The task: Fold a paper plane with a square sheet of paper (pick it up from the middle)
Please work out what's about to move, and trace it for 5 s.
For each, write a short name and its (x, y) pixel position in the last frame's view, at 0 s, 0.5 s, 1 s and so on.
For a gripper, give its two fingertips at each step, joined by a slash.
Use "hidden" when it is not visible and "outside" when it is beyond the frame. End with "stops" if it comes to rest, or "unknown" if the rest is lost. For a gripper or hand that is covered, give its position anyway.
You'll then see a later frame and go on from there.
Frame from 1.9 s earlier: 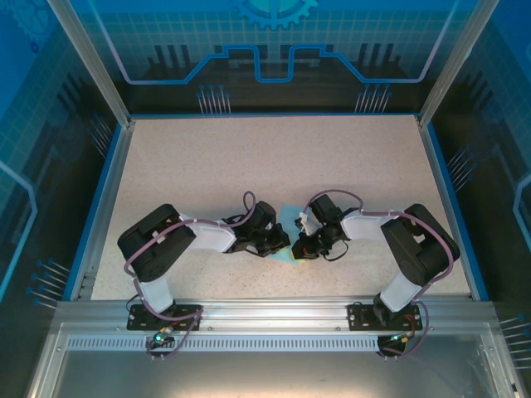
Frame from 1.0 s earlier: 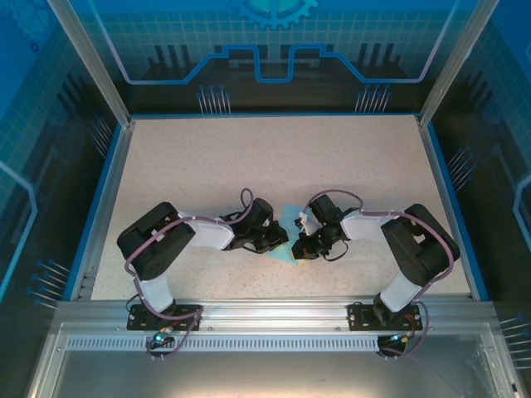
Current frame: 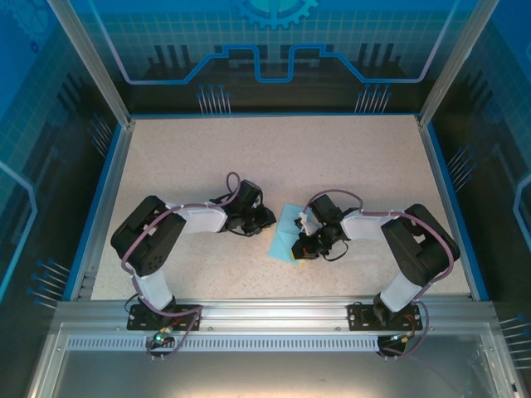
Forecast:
robot's left gripper: (269, 226)/(273, 223) (285, 234)/(287, 232) (282, 232)/(284, 231) (274, 226)/(277, 224) (286, 231)/(289, 230) (286, 237)/(287, 236) stops
robot's right gripper: (294, 258)/(294, 258) (294, 258)/(294, 258) (294, 258)/(294, 258) (294, 258)/(294, 258) (294, 258)/(294, 258) (296, 258)/(296, 258) (287, 250)/(288, 250) (291, 256)/(292, 256) (298, 261)/(299, 261) (305, 266)/(306, 266) (300, 242)/(309, 243)

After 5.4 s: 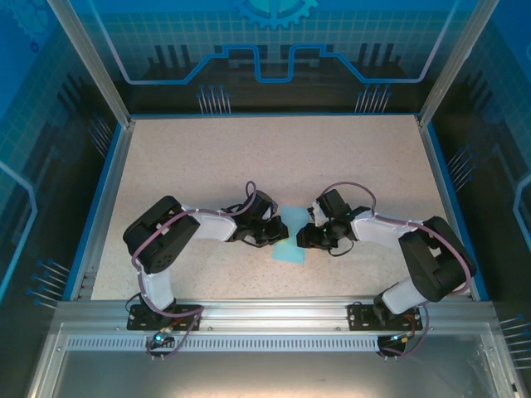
light blue paper sheet: (291, 235) (291, 235) (291, 235) (291, 235) (291, 235) (290, 235) (290, 235) (307, 221) (320, 206) (294, 223) (289, 227)
robot's left gripper: (286, 238)/(288, 238) (286, 238)/(288, 238) (286, 238)/(288, 238) (286, 239)/(288, 238) (286, 239)/(288, 239) (285, 242)/(287, 241) (285, 242)/(287, 241) (280, 231)/(285, 229) (243, 220)/(250, 217) (219, 223)/(228, 218) (239, 235)/(253, 231)
robot's right gripper: (299, 244)/(308, 245) (300, 243)/(307, 245) (299, 242)/(305, 243) (300, 241)/(308, 243) (299, 239)/(306, 242) (297, 239)/(303, 241) (297, 244)/(300, 244) (306, 237)/(306, 237) (335, 216)/(335, 216) (283, 240)/(291, 236) (299, 222)/(312, 222)

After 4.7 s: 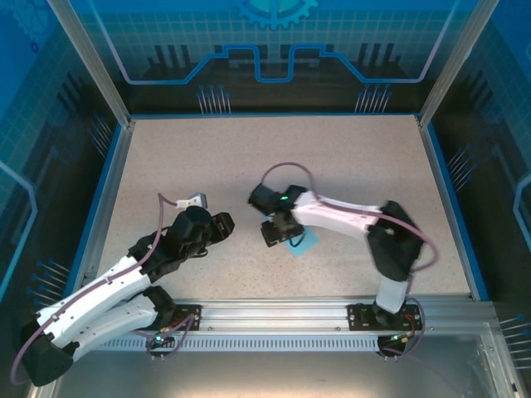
robot's left gripper: (217, 225)/(230, 219) (252, 241)/(265, 236) (267, 238)/(280, 232) (269, 235)/(281, 228) (274, 230)/(286, 224) (275, 229)/(288, 224) (279, 223)/(293, 219) (286, 224)/(292, 222) (282, 235)/(287, 233) stops
robot's right gripper: (274, 240)/(288, 234) (298, 224)/(309, 224) (299, 229)/(310, 229) (299, 244)/(310, 244) (306, 237)/(319, 238) (306, 242)/(318, 243) stops

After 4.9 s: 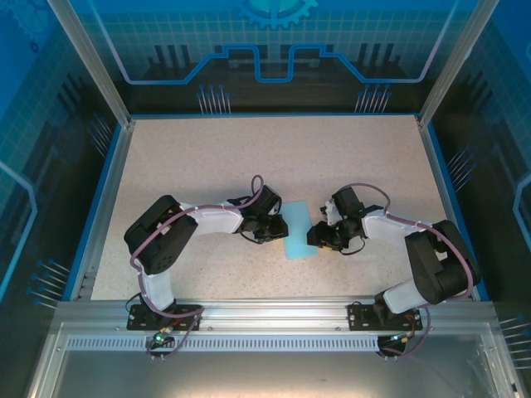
robot's left gripper: (281, 237)/(285, 236) (281, 237)/(285, 236) (281, 237)/(285, 236) (281, 237)/(285, 236) (282, 239)/(287, 238) (282, 241)/(288, 240) (290, 250)/(305, 258) (295, 254)/(312, 269) (298, 248)/(315, 262) (299, 247)/(315, 260) (300, 247)/(309, 253)
robot's right gripper: (308, 243)/(318, 246) (305, 241)/(314, 244) (303, 236)/(312, 239) (299, 227)/(308, 229) (304, 236)/(311, 238) (306, 232)/(308, 233) stops

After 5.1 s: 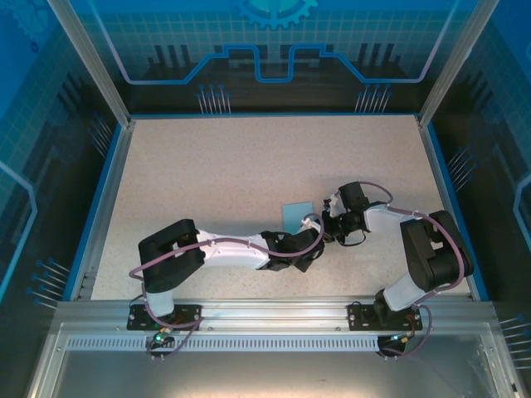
robot's left gripper: (301, 247)/(308, 253) (303, 247)/(304, 248) (298, 246)/(299, 246) (298, 244)/(300, 244) (296, 242)/(298, 243) (292, 242)/(295, 243) (291, 243)/(296, 244) (293, 240)/(298, 242) (295, 237)/(296, 238) (291, 237)/(291, 237) (288, 238)/(289, 238)
robot's right gripper: (309, 235)/(310, 236) (309, 229)/(315, 233) (314, 229)/(319, 231) (308, 221)/(310, 222) (305, 222)/(306, 222) (304, 222)/(306, 222) (304, 222)/(306, 222) (304, 222)/(306, 222) (304, 222)/(306, 222) (303, 222)/(306, 222) (304, 212)/(309, 213)

